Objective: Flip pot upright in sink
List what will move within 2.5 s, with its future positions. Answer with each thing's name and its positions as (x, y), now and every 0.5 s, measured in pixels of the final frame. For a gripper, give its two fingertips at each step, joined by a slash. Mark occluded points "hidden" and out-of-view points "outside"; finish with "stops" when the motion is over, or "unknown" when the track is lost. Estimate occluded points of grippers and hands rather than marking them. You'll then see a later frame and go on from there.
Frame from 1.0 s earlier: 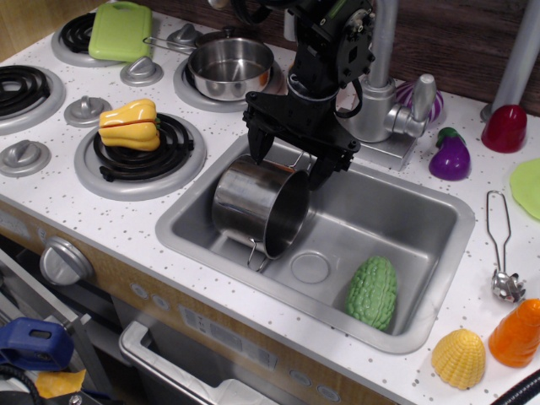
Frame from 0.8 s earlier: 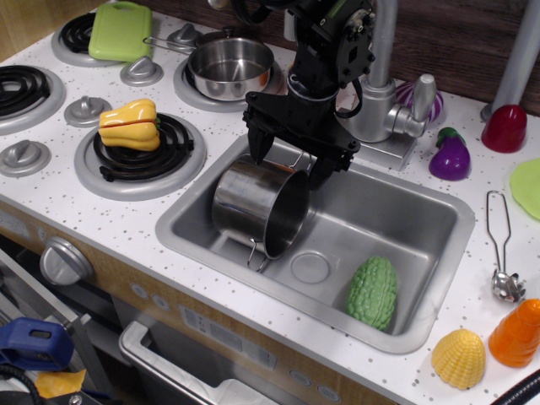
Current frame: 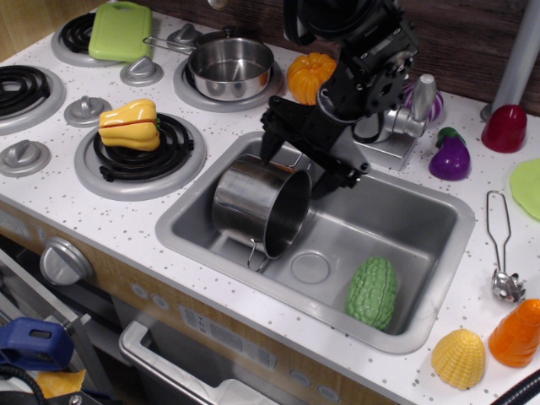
tall steel pot: (262, 208) (261, 208) (258, 206) (261, 204) (280, 213) (298, 224)
black robot gripper: (264, 161)/(311, 197) (256, 172)/(297, 207) (252, 171)/(272, 190) (251, 166)/(265, 182) (251, 173)/(262, 182) (258, 189)/(269, 196)

